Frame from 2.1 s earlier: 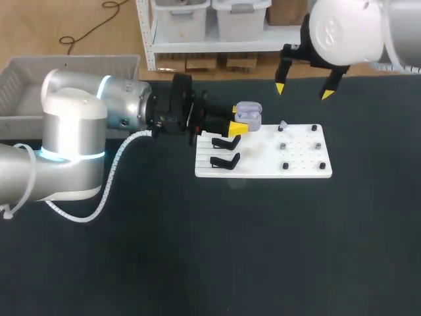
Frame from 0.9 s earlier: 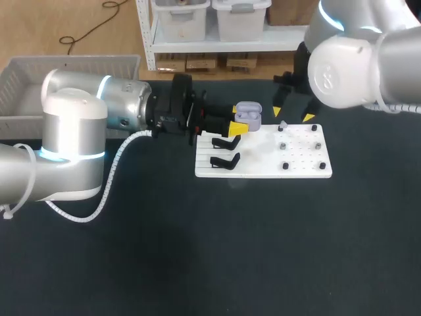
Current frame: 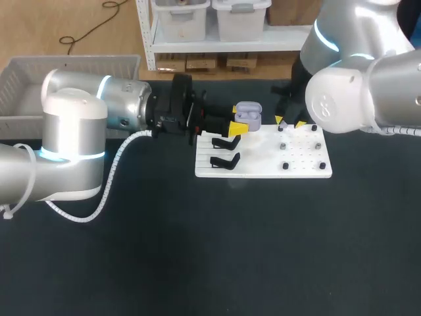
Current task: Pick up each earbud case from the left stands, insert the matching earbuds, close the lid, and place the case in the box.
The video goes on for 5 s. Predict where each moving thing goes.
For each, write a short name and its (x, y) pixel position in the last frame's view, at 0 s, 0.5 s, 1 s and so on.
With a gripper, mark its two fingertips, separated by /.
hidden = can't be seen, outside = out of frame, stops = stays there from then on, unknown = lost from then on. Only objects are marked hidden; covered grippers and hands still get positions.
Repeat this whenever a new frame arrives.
lavender earbud: (283, 125) (283, 125) (283, 125) (283, 124) (283, 124) (293, 108) (305, 79) (290, 67) (269, 73) (262, 76) (260, 77)
robot's right gripper: (280, 123)/(295, 126) (279, 123)/(293, 126) (280, 124)/(291, 127) (279, 126)/(289, 128) (281, 127)/(287, 128) (286, 116)/(292, 117) (306, 82)/(312, 83) (290, 61)/(297, 62) (261, 80)/(268, 80) (260, 78)/(267, 78) (260, 73)/(267, 73)

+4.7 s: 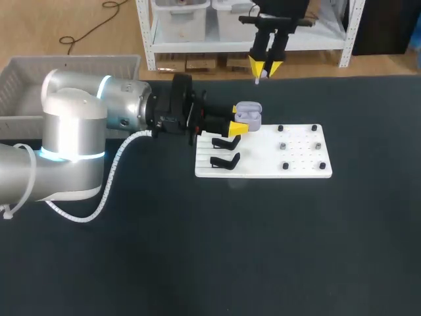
lavender earbud: (261, 75) (259, 79) (250, 94) (247, 100) (245, 106) (244, 110) (244, 112) (244, 113) (243, 114) stops
robot's right gripper: (259, 77)/(266, 77) (256, 80)/(264, 80) (247, 95)/(255, 95) (237, 104)/(244, 103) (242, 108)/(249, 107) (241, 112)/(248, 111) (241, 112)/(248, 111) (241, 113)/(248, 112) (233, 112)/(253, 109) (246, 87)/(290, 89) (265, 92)/(306, 99)

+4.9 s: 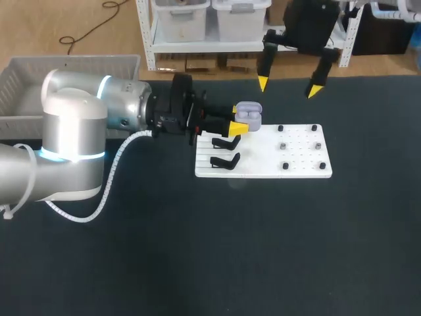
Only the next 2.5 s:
lavender earbud case: (248, 117) (248, 117) (248, 119) (238, 112) (221, 98) (208, 88)
robot's left gripper: (249, 118)/(248, 126) (249, 118)/(248, 126) (249, 118)/(248, 126) (249, 118)/(248, 126) (241, 102)/(241, 109) (198, 82)/(199, 89)
robot's right gripper: (265, 90)/(306, 97) (256, 100)/(296, 106) (254, 107)/(294, 111) (250, 95)/(291, 99) (259, 76)/(307, 77) (268, 91)/(317, 93)

